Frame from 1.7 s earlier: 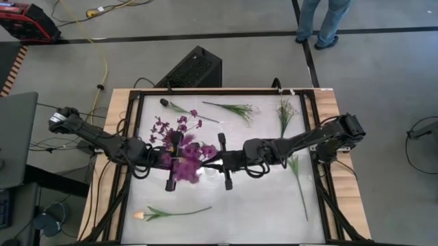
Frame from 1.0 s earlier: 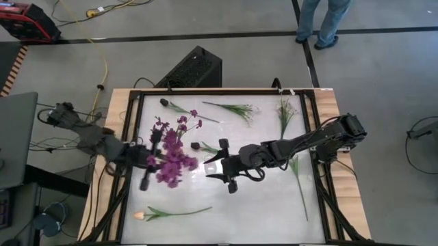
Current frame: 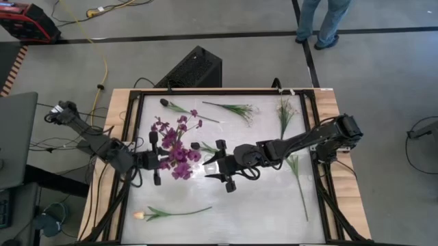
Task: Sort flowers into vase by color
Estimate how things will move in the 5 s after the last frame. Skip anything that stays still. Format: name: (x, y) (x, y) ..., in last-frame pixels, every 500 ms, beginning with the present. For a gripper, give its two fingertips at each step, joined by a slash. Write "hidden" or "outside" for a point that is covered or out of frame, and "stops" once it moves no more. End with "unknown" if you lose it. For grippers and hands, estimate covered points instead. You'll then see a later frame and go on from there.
dense purple flower sprig: (180, 163) (179, 150) (177, 142) (175, 136) (172, 130) (169, 132) (165, 133) (162, 131) (163, 132) (168, 136) (171, 140)
sparse purple flower sprig: (175, 132) (175, 131) (175, 130) (176, 130) (176, 130) (169, 126) (162, 126) (155, 127) (152, 127) (154, 127) (156, 126)
robot's left gripper: (180, 154)/(180, 154) (180, 148)/(180, 149) (179, 144)/(179, 144) (175, 138)/(175, 138) (174, 137)/(174, 137) (175, 139)/(175, 139) (175, 141)/(175, 141) (171, 138)/(171, 138) (171, 141)/(171, 141) (172, 142)/(174, 146) (171, 144)/(173, 149)

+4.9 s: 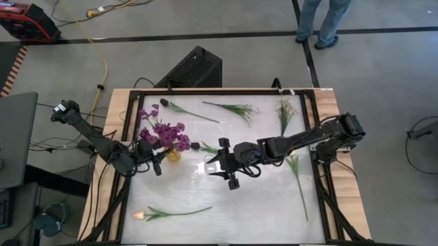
dark purple tulip: (219, 150) (219, 150) (219, 150) (219, 150) (219, 150) (219, 150) (219, 150) (219, 150) (224, 134) (225, 106) (216, 101)
robot's left gripper: (171, 143)/(173, 148) (165, 144)/(167, 150) (162, 150)/(163, 156) (153, 157)/(154, 162) (153, 157)/(154, 163) (153, 157)/(154, 163) (153, 157)/(154, 162) (152, 160)/(153, 165) (153, 160)/(153, 166) (143, 164)/(139, 170) (147, 129)/(146, 138)
robot's right gripper: (209, 174)/(207, 163) (215, 172)/(213, 161) (220, 167)/(219, 157) (219, 144)/(220, 135) (216, 143)/(218, 136) (223, 150)/(225, 143) (223, 157)/(224, 150) (227, 156)/(228, 153) (233, 140)/(233, 140) (224, 114)/(224, 114) (207, 115)/(207, 115)

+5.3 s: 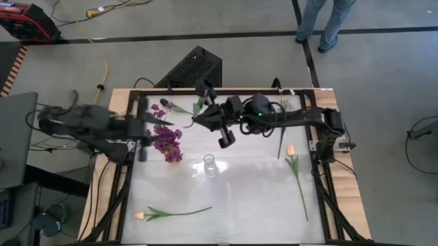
dark purple tulip: (198, 104) (198, 104) (197, 103) (185, 99) (139, 101) (131, 175) (155, 186) (156, 181) (158, 172) stops
robot's left gripper: (173, 125)/(173, 133) (189, 121)/(188, 130) (195, 116)/(194, 123) (193, 112)/(193, 112) (148, 126)/(148, 126) (144, 187)/(144, 187) (158, 183)/(158, 183) (162, 173)/(162, 173) (166, 166)/(166, 166) (167, 163)/(167, 163) (167, 161)/(167, 161)
robot's right gripper: (194, 119)/(194, 119) (193, 119)/(192, 119) (192, 114)/(192, 114) (196, 112)/(194, 107) (207, 129)/(200, 115) (209, 144)/(204, 133) (211, 150)/(207, 139) stops

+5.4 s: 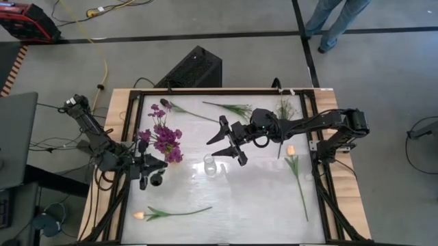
sparse purple flower sprig: (162, 123) (162, 123) (162, 123) (162, 123) (162, 123) (162, 123) (162, 123) (160, 123) (157, 123) (154, 126) (153, 126)
dark purple tulip: (160, 171) (162, 172) (162, 174) (166, 168) (162, 159) (159, 150) (156, 145) (156, 140) (157, 135) (161, 135) (165, 136)
robot's left gripper: (167, 165)/(167, 165) (167, 165)/(167, 165) (167, 167)/(167, 167) (171, 164)/(171, 164) (167, 154)/(167, 154) (167, 155)/(167, 155) (167, 155)/(167, 155) (167, 145)/(167, 145) (167, 142)/(167, 142) (168, 144)/(168, 144) (169, 148)/(169, 148)
robot's right gripper: (211, 154)/(207, 144) (211, 159)/(206, 148) (212, 164)/(207, 153) stops

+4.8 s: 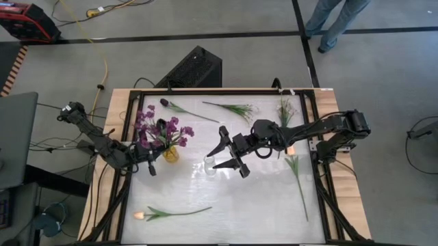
dark purple tulip: (164, 135) (166, 138) (164, 141) (162, 152) (160, 157) stops
robot's left gripper: (169, 147)/(169, 147) (169, 148)/(170, 152) (168, 146)/(169, 152) (165, 148)/(166, 154) (160, 152)/(161, 159) (147, 163)/(147, 171) (121, 170)/(120, 177) (139, 131)/(138, 140) (155, 109)/(157, 118) (166, 108)/(166, 116) (173, 97)/(174, 105)
robot's right gripper: (213, 167)/(207, 156) (213, 168)/(207, 156) (213, 168)/(207, 157) (212, 166)/(207, 155) (210, 165)/(205, 154) (211, 164)/(207, 154) (215, 162)/(213, 153) (215, 135)/(215, 127) (210, 119)/(212, 113) (217, 124)/(219, 117) (218, 123)/(220, 116)

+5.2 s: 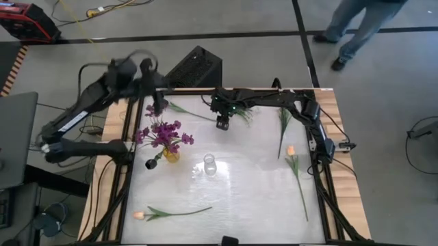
dark purple tulip: (185, 111) (185, 111) (185, 111) (185, 110) (184, 107) (181, 87) (184, 82) (192, 86) (199, 90) (200, 94) (199, 98)
robot's left gripper: (172, 79)/(175, 87) (185, 79)/(186, 85) (189, 103)/(188, 108) (187, 109)/(186, 114) (184, 112)/(184, 112) (191, 86)/(191, 87) (182, 61)/(182, 61) (185, 60)/(185, 60) (203, 81)/(203, 81) (204, 88)/(204, 88) (205, 88)/(205, 89)
robot's right gripper: (218, 122)/(220, 114) (222, 132)/(224, 124) (229, 140)/(230, 132) (234, 136)/(235, 128) (237, 136)/(239, 128) (238, 141)/(239, 132) (226, 126)/(225, 116) (216, 88)/(217, 86) (210, 79)/(209, 81) (208, 78)/(207, 80) (207, 81)/(207, 81)

